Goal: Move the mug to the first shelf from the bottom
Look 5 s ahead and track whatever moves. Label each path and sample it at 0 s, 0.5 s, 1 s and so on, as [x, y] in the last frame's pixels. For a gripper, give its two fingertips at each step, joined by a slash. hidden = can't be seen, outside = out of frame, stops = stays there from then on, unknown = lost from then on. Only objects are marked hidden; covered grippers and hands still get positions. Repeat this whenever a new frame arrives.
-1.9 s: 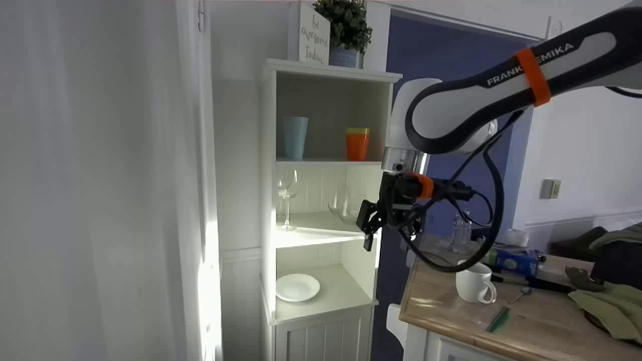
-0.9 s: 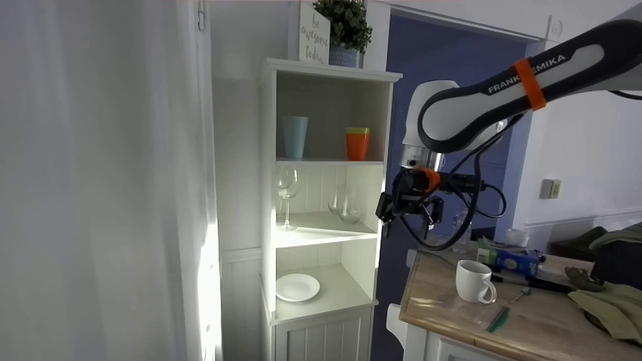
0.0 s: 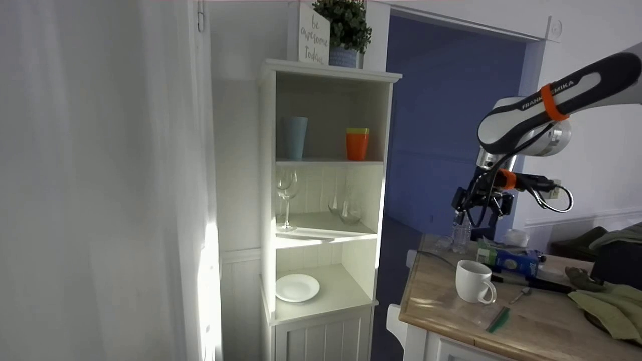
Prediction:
white mug: [475, 282] [475, 282] [475, 282] [475, 282] [475, 282] [475, 282] [475, 282] [477, 283] [477, 283] [477, 278] [454, 278]
gripper: [490, 226]/[460, 223] [510, 248]/[481, 245] [509, 251]/[481, 248] [511, 255]/[482, 253] [514, 262]/[485, 261] [505, 270]/[486, 269] [495, 271]/[487, 270] [493, 272]/[488, 272] [492, 275]/[489, 275] [492, 271]/[489, 271] [476, 270]/[472, 270]

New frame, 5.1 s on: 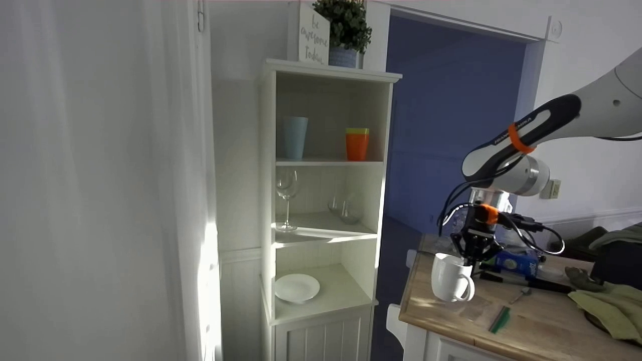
white mug: [451, 278] [412, 297] [403, 302] [402, 303] [390, 314] [366, 305] [357, 291] [352, 285] [350, 286] stops
gripper: [470, 273]/[467, 272] [425, 293]/[421, 291] [423, 301]/[420, 299] [423, 301]/[420, 299] [411, 312]/[407, 310] [382, 307]/[379, 305] [365, 298]/[363, 296] [360, 289]/[358, 286] stops

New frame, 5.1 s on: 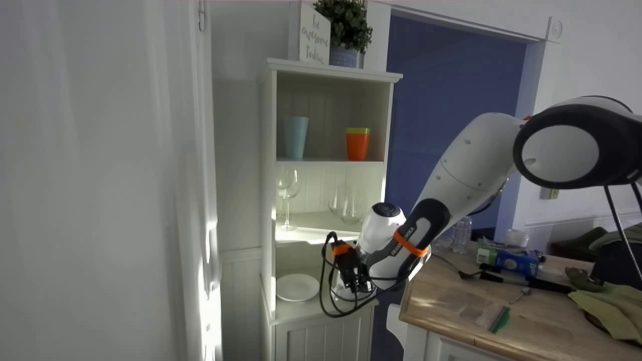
gripper: [355, 290]/[354, 287] [353, 290]/[352, 287] [352, 287]/[351, 285] [353, 284]/[352, 282] [352, 289]/[351, 286] [353, 288]/[351, 284] [351, 285]/[348, 277] [351, 282]/[349, 278] [352, 281]/[350, 275] [353, 281]/[349, 270] [350, 280]/[343, 266]

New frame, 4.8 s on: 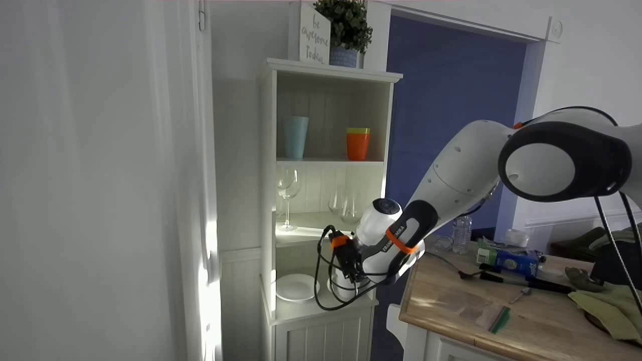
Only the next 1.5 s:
gripper: [352, 279]/[346, 266] [348, 286]/[340, 270] [354, 298]/[342, 278] [376, 304]/[356, 281]

